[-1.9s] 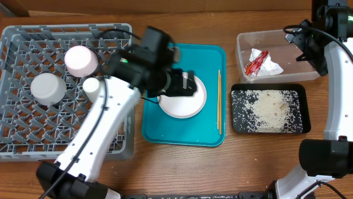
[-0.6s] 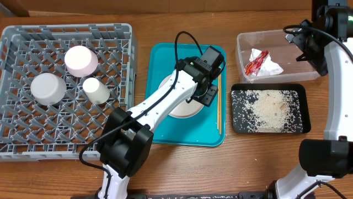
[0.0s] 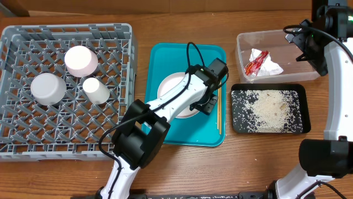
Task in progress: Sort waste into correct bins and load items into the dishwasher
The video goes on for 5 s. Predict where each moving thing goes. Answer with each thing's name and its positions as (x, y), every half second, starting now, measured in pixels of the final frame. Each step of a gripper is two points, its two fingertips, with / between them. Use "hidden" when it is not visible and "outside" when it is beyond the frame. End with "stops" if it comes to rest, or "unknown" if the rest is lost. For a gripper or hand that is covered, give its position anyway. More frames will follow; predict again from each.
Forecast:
pale pink plate: (182, 95) (182, 95) (179, 97) (174, 92) (160, 69) (135, 43) (118, 41) (120, 52) (124, 58) (125, 59) hidden
robot's left gripper: (194, 103)/(207, 110) (195, 102)/(205, 107) (197, 108)/(202, 110) (194, 104)/(194, 104) (182, 63)/(182, 63) (135, 32)/(135, 32) (124, 34)/(124, 34) (123, 44)/(123, 44) (112, 54)/(122, 48) (93, 46)/(108, 40) (158, 50)/(176, 52)

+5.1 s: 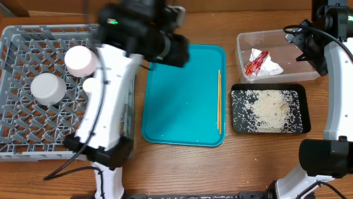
robot's left gripper: (170, 56)/(188, 58) (201, 84)/(216, 88) (201, 87)/(217, 92) (201, 87)/(217, 92) (201, 87)/(217, 92) (201, 86)/(218, 92) (200, 85)/(220, 91) (200, 85)/(220, 91) (200, 85)/(220, 91) (200, 84)/(221, 90) (209, 83)/(221, 86)

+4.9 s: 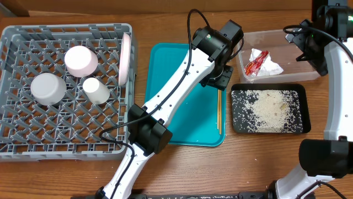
wooden chopstick: (218, 99) (218, 99) (218, 99) (218, 99) (218, 99) (216, 99) (214, 100) (196, 92) (165, 72) (124, 59) (96, 58)
robot's left gripper: (209, 83)/(221, 87) (207, 89)/(221, 92) (210, 97)/(219, 98) (212, 91)/(219, 91) (215, 89)/(221, 89) (213, 93)/(219, 93) (214, 93)/(215, 93) (197, 86)/(197, 86) (182, 57)/(183, 57) (125, 44)/(125, 44) (93, 45)/(93, 45)

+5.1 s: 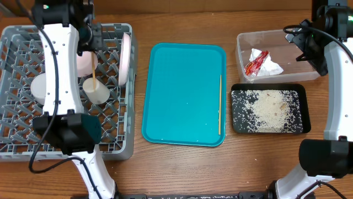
wooden chopstick: (93, 57) (109, 72) (115, 78) stops
robot's left gripper: (94, 48)/(94, 48) (91, 59)/(108, 58) (95, 56)/(112, 54) (160, 56)/(170, 56) (198, 89)/(210, 91) (212, 98)/(224, 99) (213, 91)/(224, 90) (213, 98)/(223, 98) (213, 98)/(223, 98) (212, 99)/(221, 99) (211, 100)/(219, 101)

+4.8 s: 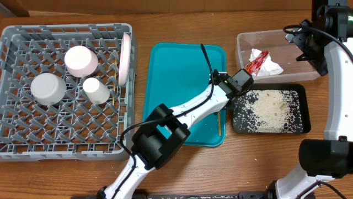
wooden chopstick: (218, 106) (214, 107) (187, 83) (159, 60) (93, 53) (97, 62) (102, 65) (110, 73) (114, 77) stops
robot's left gripper: (211, 101)/(219, 101) (213, 101)/(214, 101) (198, 86)/(198, 86) (159, 51)/(159, 51) (91, 41)/(91, 41) (98, 58)/(98, 58) (101, 64)/(102, 64) (100, 63)/(114, 62) (100, 62)/(111, 60) (87, 60)/(118, 52) (94, 109)/(126, 103)

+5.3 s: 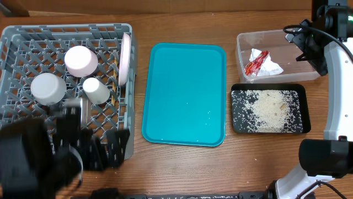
robot's left gripper: (94, 132)/(128, 132) (99, 157)/(130, 152) (94, 162)/(126, 156) (111, 139)/(141, 153) (121, 113)/(149, 132) (121, 110)/(149, 126) (95, 114)/(125, 113) (89, 120)/(119, 114) stops

